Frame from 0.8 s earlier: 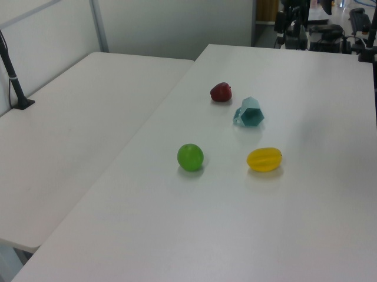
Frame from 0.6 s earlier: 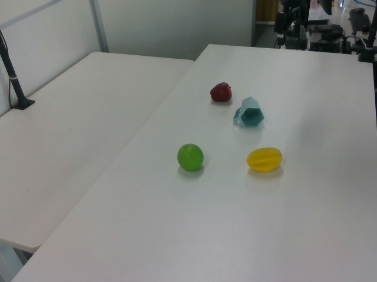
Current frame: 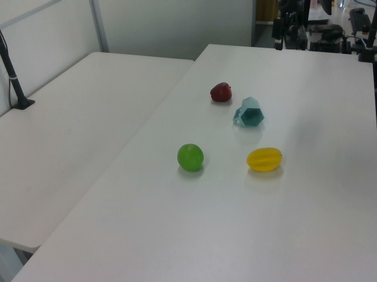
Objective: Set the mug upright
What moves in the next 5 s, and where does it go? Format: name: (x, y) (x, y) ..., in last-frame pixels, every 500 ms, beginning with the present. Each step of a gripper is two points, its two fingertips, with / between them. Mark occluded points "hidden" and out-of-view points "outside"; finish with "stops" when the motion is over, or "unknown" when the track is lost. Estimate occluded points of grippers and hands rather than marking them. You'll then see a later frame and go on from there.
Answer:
teal hexagonal mug: (250, 113) (250, 113) (250, 113) (250, 113) (240, 111) (241, 99) (266, 102) (293, 107) (312, 112) (314, 118) (311, 120)
gripper: (293, 42)/(279, 50) (288, 49)/(276, 60) (263, 84)/(255, 102) (255, 99)/(248, 118) (253, 104)/(252, 108) (255, 93)/(254, 94) (278, 90)/(278, 91) (301, 95)/(302, 96) (321, 93)/(322, 93) (319, 101)/(320, 102) (315, 97)/(317, 104)

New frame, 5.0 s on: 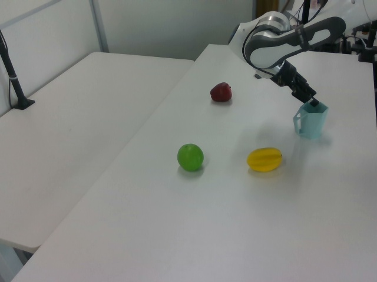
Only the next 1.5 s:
gripper: (315, 97)/(317, 104) (297, 64)/(294, 77) (291, 45)/(277, 55) (297, 30)/(282, 37)

